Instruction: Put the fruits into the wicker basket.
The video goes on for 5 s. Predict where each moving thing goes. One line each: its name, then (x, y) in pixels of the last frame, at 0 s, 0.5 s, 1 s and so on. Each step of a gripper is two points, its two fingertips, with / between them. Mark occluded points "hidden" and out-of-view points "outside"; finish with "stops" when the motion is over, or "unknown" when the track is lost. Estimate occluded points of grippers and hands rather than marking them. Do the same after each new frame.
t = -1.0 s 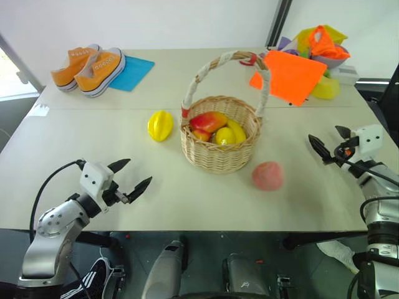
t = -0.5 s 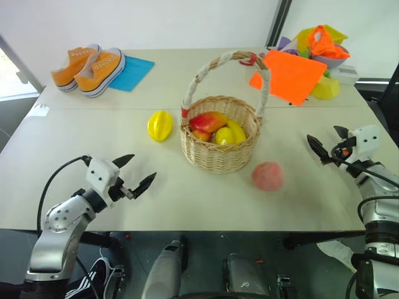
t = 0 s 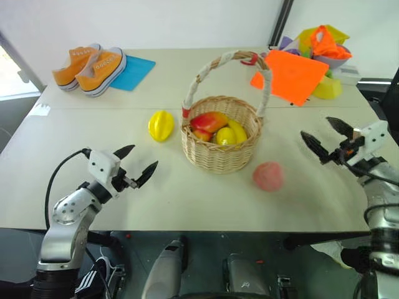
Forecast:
yellow starfruit: (161, 125) (161, 125) (164, 125) (165, 124) (169, 131) (186, 137) (225, 111) (219, 123) stops
pink peach: (269, 177) (269, 177) (269, 177) (269, 177) (269, 177) (269, 177) (269, 177) (269, 177) (273, 177) (266, 164) (245, 125)
left gripper: (135, 145)/(158, 161) (130, 116)/(158, 121) (148, 121)/(172, 126) (154, 120)/(166, 122) (158, 126)/(166, 130) (174, 131)/(180, 136) (214, 107)/(223, 110) (205, 123)/(219, 143) (178, 170)/(186, 194) (176, 164)/(187, 191) (171, 150)/(188, 179)
right gripper: (326, 117)/(300, 131) (264, 118)/(249, 150) (260, 115)/(244, 148) (260, 113)/(243, 146) (262, 116)/(246, 148) (269, 115)/(255, 149) (278, 119)/(262, 153) (271, 149)/(262, 181) (274, 161)/(266, 187) (269, 148)/(256, 172) (251, 106)/(231, 132)

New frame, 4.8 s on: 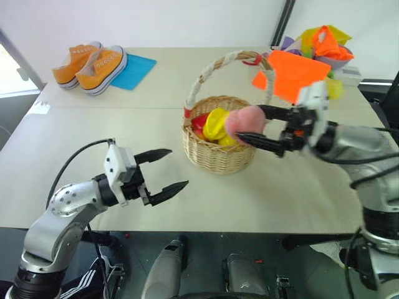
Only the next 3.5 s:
yellow starfruit: (216, 123) (219, 120) (218, 120) (259, 117) (300, 114) (339, 116) stops
pink peach: (246, 125) (244, 125) (239, 127) (277, 128) (314, 129) (347, 134) (350, 134) (353, 134)
wicker basket: (224, 125) (224, 125) (224, 125) (265, 123) (306, 121) (340, 124) (342, 124) (344, 124)
left gripper: (173, 151)/(189, 181) (169, 148)/(186, 176) (168, 141)/(187, 168) (172, 137)/(191, 163) (175, 132)/(195, 157) (180, 130)/(200, 153) (175, 132)/(195, 155) (161, 140)/(181, 160)
right gripper: (255, 106)/(234, 133) (244, 105)/(227, 130) (285, 97)/(261, 117) (319, 99)/(301, 120) (354, 101)/(341, 122) (388, 110)/(380, 128) (337, 111)/(314, 127) (272, 125)/(250, 145)

